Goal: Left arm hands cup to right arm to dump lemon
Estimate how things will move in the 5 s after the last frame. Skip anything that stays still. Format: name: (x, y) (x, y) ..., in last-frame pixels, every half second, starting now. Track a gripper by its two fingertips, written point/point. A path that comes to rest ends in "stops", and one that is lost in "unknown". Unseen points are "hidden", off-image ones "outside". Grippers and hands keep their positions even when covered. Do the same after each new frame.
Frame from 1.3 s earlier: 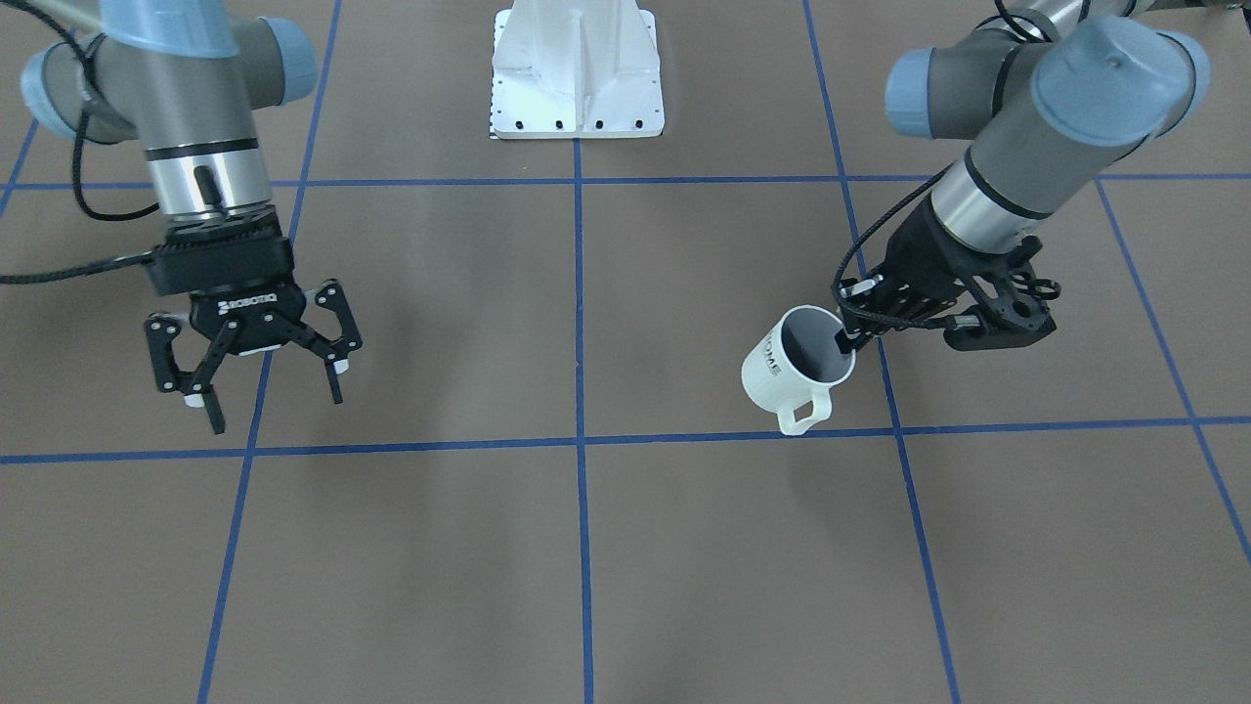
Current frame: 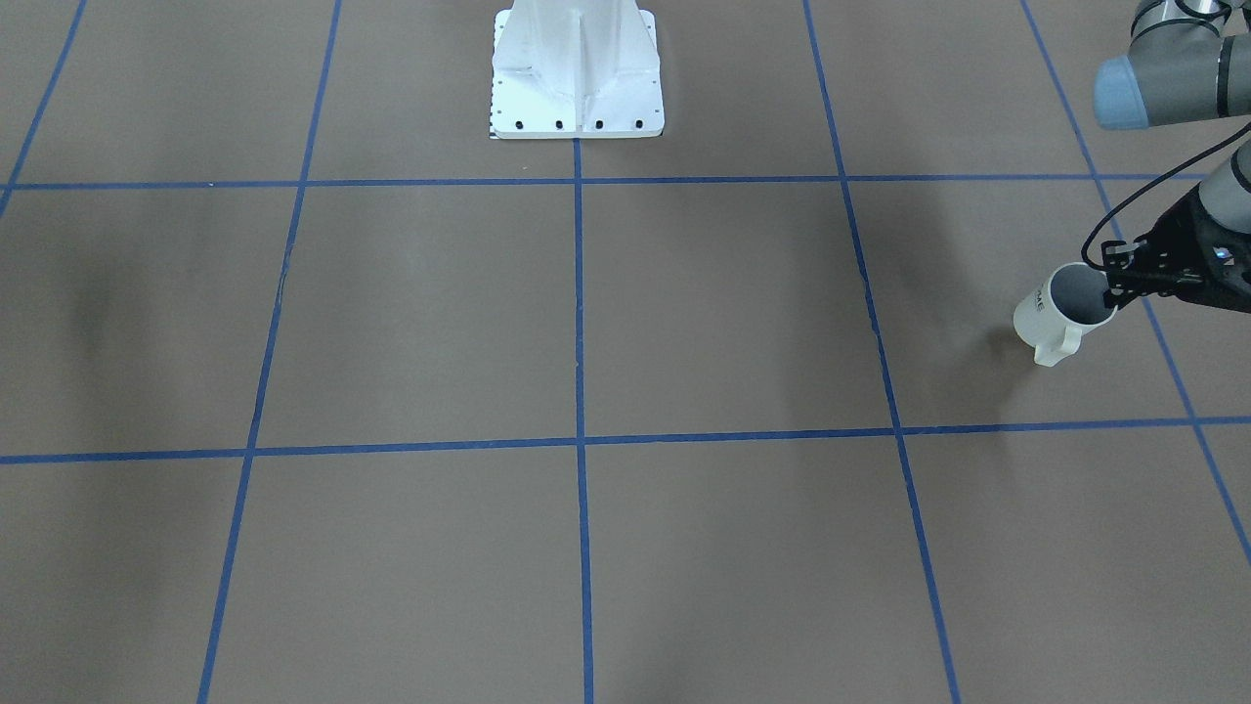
robot's left gripper: (1111, 303)/(1109, 303) (1109, 302)/(1107, 301) (1110, 303)/(1101, 301) (1137, 306)/(1092, 297) outside/(1235, 273) outside outside outside outside outside outside

